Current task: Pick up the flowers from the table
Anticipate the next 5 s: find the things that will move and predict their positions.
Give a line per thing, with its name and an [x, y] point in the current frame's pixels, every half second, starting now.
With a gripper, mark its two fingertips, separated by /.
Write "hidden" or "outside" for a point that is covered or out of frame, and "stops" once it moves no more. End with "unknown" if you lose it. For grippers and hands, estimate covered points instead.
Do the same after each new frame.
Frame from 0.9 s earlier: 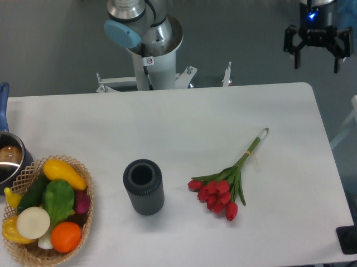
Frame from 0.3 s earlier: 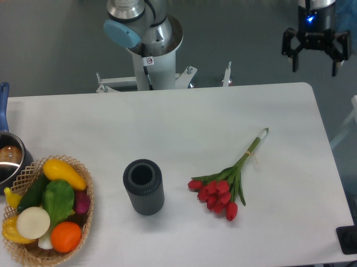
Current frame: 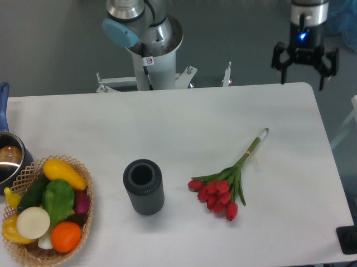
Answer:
red tulip bouquet: [226, 181] [226, 181] [226, 181] [226, 181] [226, 181] [226, 181] [227, 181] [229, 182] [236, 185] [254, 191] [278, 193]
gripper: [320, 86]/[284, 81] [284, 136]/[256, 123] [278, 148]/[251, 134] [267, 159]/[241, 144] [255, 173]/[231, 158] [253, 170]/[230, 154] [248, 168]/[235, 159] [245, 166]/[241, 163] [249, 165]/[247, 164] [263, 169]/[261, 168] [287, 169]/[285, 168]

